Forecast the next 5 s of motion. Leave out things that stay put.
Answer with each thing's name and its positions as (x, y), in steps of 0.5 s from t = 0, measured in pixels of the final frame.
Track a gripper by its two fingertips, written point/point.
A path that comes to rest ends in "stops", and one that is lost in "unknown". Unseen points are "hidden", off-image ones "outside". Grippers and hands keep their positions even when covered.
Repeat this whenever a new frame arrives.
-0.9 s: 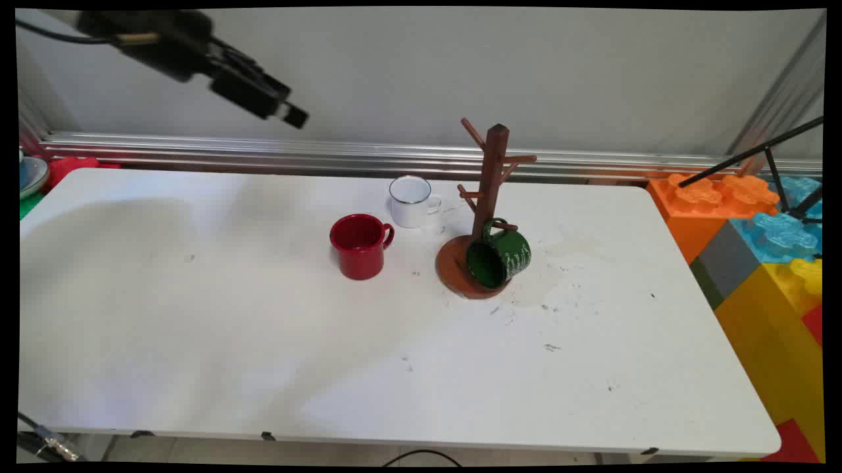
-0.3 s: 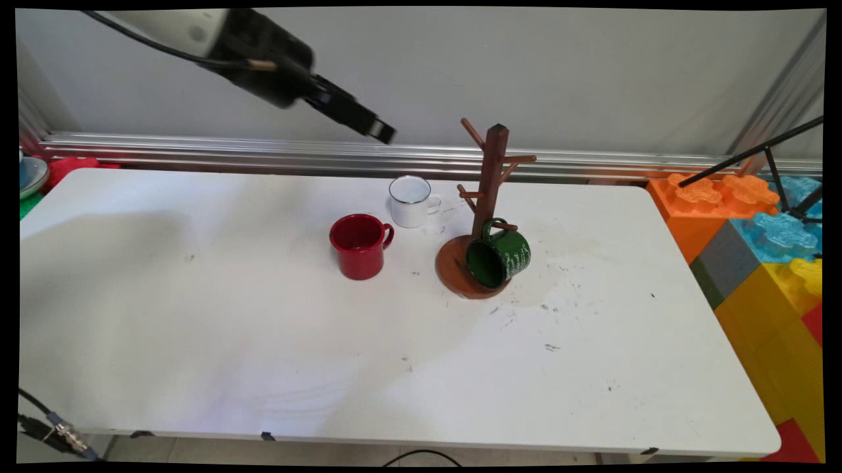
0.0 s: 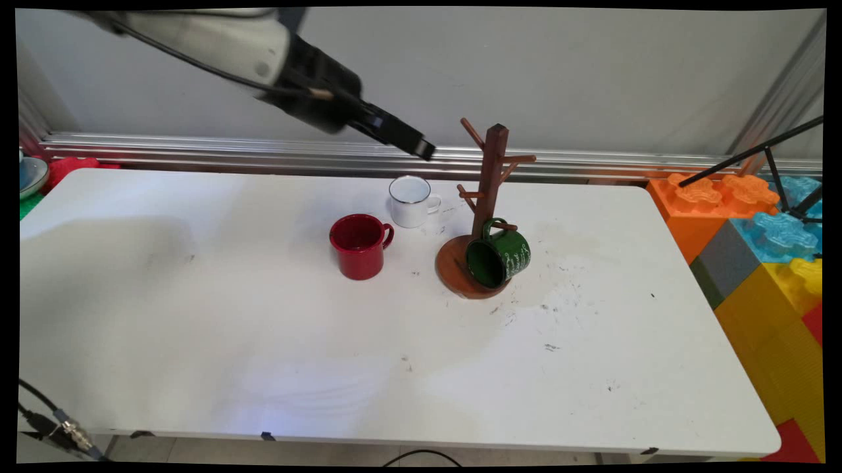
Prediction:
green mug with white lettering: (499, 256) (499, 256) (499, 256) (499, 256) (499, 256) (499, 256) (499, 256) (499, 256) (500, 245) stops
black robot gripper: (432, 152)/(420, 141) (477, 189)/(467, 183) (498, 224)/(495, 212) (515, 251)/(513, 234) (526, 269)/(520, 245) (535, 277)/(522, 249) (542, 278)/(524, 249) (539, 273)/(522, 246) (525, 257)/(511, 242) stops

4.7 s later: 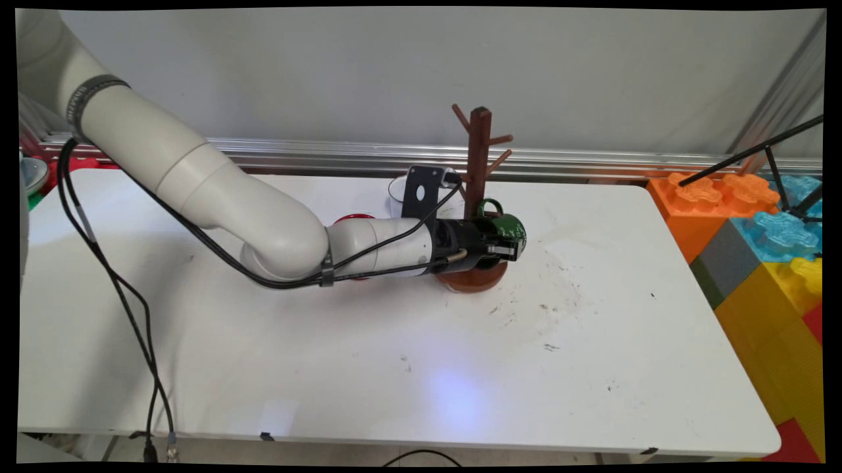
green mug with white lettering: (495, 238) (500, 243) (505, 248) (503, 254) (496, 246) (474, 227) (435, 215) (375, 228) (335, 249) (327, 277) (344, 297)
black robot gripper: (516, 248)/(501, 236) (523, 255)/(507, 242) (528, 261)/(512, 248) (524, 270)/(510, 256) (514, 265)/(501, 248) (491, 251)/(479, 231) (446, 240)/(439, 220) (370, 252)/(376, 233) (322, 273)/(335, 255) (317, 302)/(327, 284) (337, 322)/(345, 305)

